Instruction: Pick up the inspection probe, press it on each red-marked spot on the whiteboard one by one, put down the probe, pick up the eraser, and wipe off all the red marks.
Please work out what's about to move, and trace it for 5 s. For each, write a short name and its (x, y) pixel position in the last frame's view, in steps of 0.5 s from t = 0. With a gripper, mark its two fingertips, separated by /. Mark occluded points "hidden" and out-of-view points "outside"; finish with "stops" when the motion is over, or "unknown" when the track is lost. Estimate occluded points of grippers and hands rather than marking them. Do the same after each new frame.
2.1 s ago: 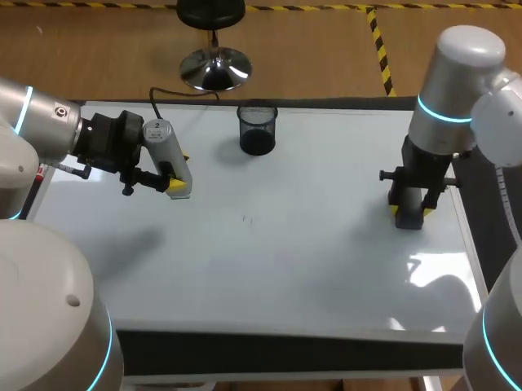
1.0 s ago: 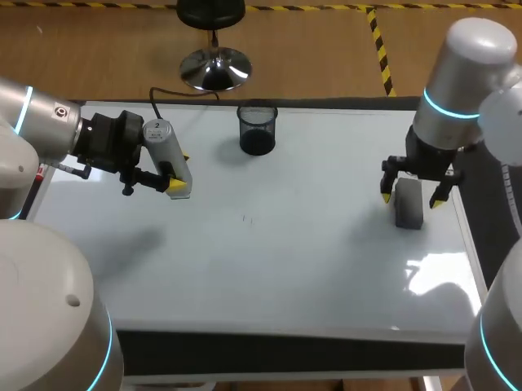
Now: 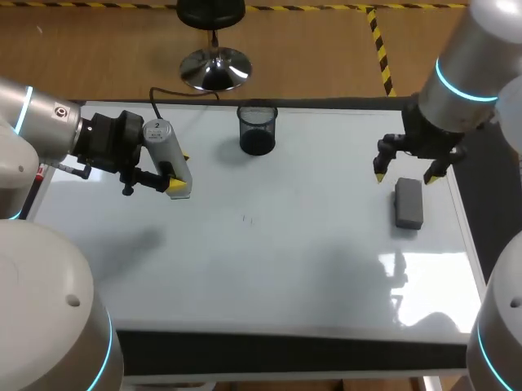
grey inspection probe: (169, 159) (169, 159) (169, 159) (169, 159) (169, 159) (169, 159) (169, 153) (166, 141) (169, 121) (178, 100) (193, 86)
robot's left gripper: (187, 160)/(185, 182) (187, 160)/(185, 182) (187, 160)/(185, 182) (187, 160)/(185, 182) (187, 160)/(185, 182) (187, 160)/(185, 182) (188, 156)/(187, 178) (183, 144)/(181, 164) (186, 125)/(184, 144) (197, 104)/(194, 122) (207, 88)/(203, 105)
robot's right gripper: (381, 179)/(422, 182) (360, 195)/(399, 191) (344, 199)/(382, 194) (323, 205)/(360, 197) (317, 206)/(354, 196) stops

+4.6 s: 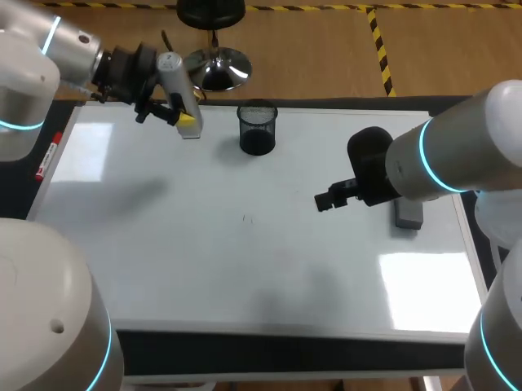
grey inspection probe: (180, 95) (196, 84) (211, 73) (226, 64) (240, 63) (254, 63) (255, 72) (256, 80) (259, 86) (260, 92) (258, 95)
robot's left gripper: (198, 100)/(195, 118) (212, 85)/(207, 102) (227, 80)/(222, 96) (243, 72)/(237, 87) (258, 68)/(253, 82) (267, 72)/(263, 86) (271, 83)/(266, 96) (269, 90)/(265, 103) (271, 95)/(267, 109) (271, 101)/(268, 115) (268, 105)/(265, 119)

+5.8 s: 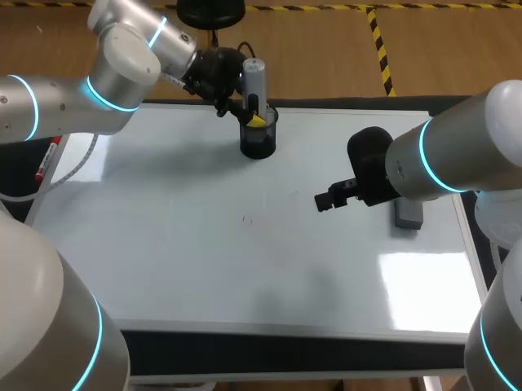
grey inspection probe: (255, 100) (255, 104) (254, 108) (251, 108) (248, 108) (249, 111) (247, 110) stops
robot's left gripper: (266, 108)/(264, 122) (267, 108)/(265, 121) (267, 105)/(264, 121) (265, 99)/(263, 115) (262, 95)/(260, 110) (263, 100)/(262, 115) (261, 99)/(260, 121) (257, 99)/(256, 123) (251, 100)/(251, 126) (243, 102)/(242, 127) (228, 104)/(229, 130)

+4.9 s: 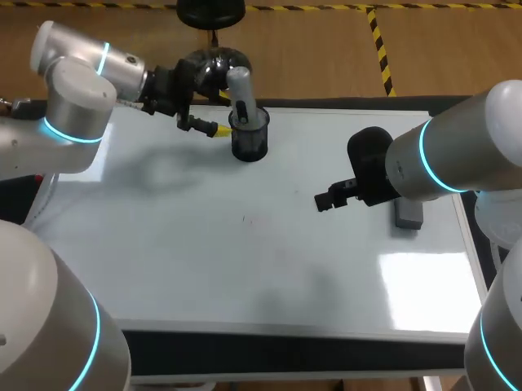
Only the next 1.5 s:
robot's left gripper: (231, 103)/(231, 129) (225, 103)/(226, 130) (223, 100)/(222, 128) (210, 104)/(210, 133)

